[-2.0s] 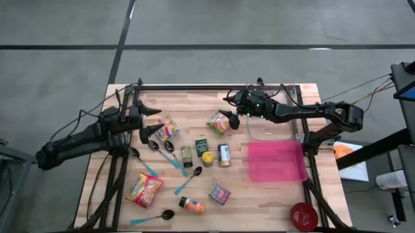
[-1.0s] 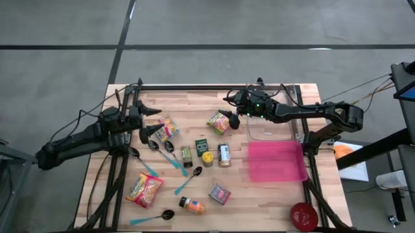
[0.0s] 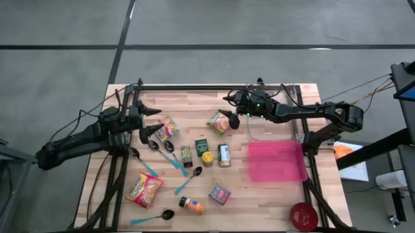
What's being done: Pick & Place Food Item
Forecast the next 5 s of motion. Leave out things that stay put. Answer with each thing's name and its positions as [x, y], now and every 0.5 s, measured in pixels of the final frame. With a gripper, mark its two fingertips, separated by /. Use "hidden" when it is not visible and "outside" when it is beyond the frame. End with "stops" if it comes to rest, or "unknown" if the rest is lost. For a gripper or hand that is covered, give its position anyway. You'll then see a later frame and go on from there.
robot's left gripper: [162, 111]/[164, 125] [162, 111]/[164, 125] [162, 111]/[164, 125] [162, 112]/[165, 125] [162, 119]/[164, 131] [160, 125]/[162, 137] [160, 129]/[163, 140] stops
robot's right gripper: [218, 110]/[222, 99] [218, 113]/[221, 102] [211, 119]/[212, 107] [205, 123]/[206, 111] [207, 128]/[207, 117] [209, 129]/[209, 118] [211, 130]/[211, 119] [212, 125]/[212, 120] [212, 120]/[212, 119] [212, 116]/[212, 115] [214, 102]/[214, 102]

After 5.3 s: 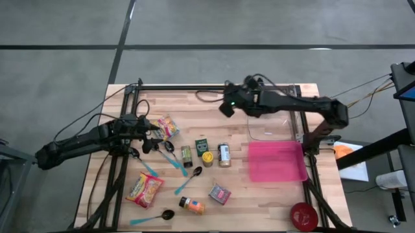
robot's right gripper: [232, 89]/[232, 89] [258, 84]/[259, 83] [259, 88]/[260, 88] [259, 91]/[262, 90] [254, 91]/[265, 89] [252, 90]/[264, 88] [238, 88]/[248, 83] [224, 104]/[226, 92] stops

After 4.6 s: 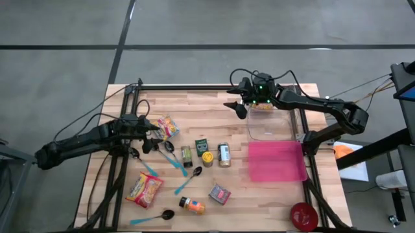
blue and yellow snack packet: [165, 128] [165, 128] [165, 128] [165, 128] [165, 128] [166, 128] [171, 126] [181, 123] [189, 121] [198, 118] [199, 118]
robot's left gripper: [160, 129]/[163, 141] [160, 129]/[163, 141] [164, 124]/[166, 137] [165, 118]/[168, 130] [163, 120]/[168, 129] [165, 125]/[172, 132] [169, 125]/[177, 133] [182, 120]/[189, 129] [193, 117]/[198, 127] [201, 115]/[204, 126] [192, 113]/[197, 124]

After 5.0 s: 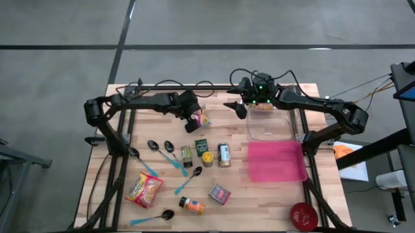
blue and yellow snack packet: [199, 118] [200, 116] [202, 116] [203, 116] [202, 116] [201, 115] [205, 115] [213, 115] [218, 116] [215, 116] [214, 117]
robot's left gripper: [192, 113]/[197, 124] [189, 115]/[195, 125] [195, 113]/[201, 123] [196, 114]/[202, 124] [196, 115]/[201, 125] [195, 113]/[201, 123] [201, 112]/[207, 122] [212, 113]/[216, 123] [215, 114]/[220, 124] [209, 110]/[214, 120] [195, 107]/[198, 119]

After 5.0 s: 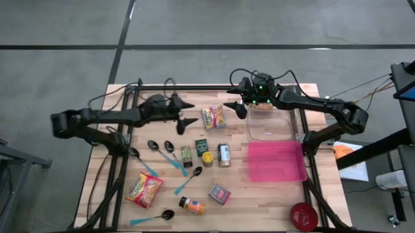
robot's left gripper: [195, 107]/[198, 119] [174, 109]/[177, 123] [172, 112]/[174, 126] [172, 113]/[174, 127] [171, 119]/[174, 132] [170, 124]/[172, 136] stops
robot's right gripper: [223, 104]/[226, 93] [223, 104]/[226, 93] [223, 104]/[226, 93] [223, 104]/[226, 93] [223, 104]/[226, 93] [223, 104]/[226, 93] [223, 104]/[226, 93] [223, 104]/[226, 93] [223, 104]/[226, 93] [212, 106]/[214, 95] [202, 112]/[205, 102]

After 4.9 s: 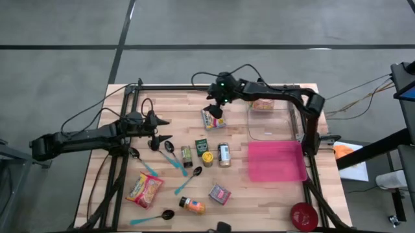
robot's right gripper: [203, 110]/[206, 100] [201, 115]/[204, 104] [210, 118]/[214, 108] [224, 124]/[229, 114] [222, 126]/[227, 116] [220, 128]/[225, 118] [220, 128]/[225, 117] [220, 127]/[224, 118] [220, 124]/[222, 121] [221, 122]/[221, 122] [223, 119]/[223, 118]

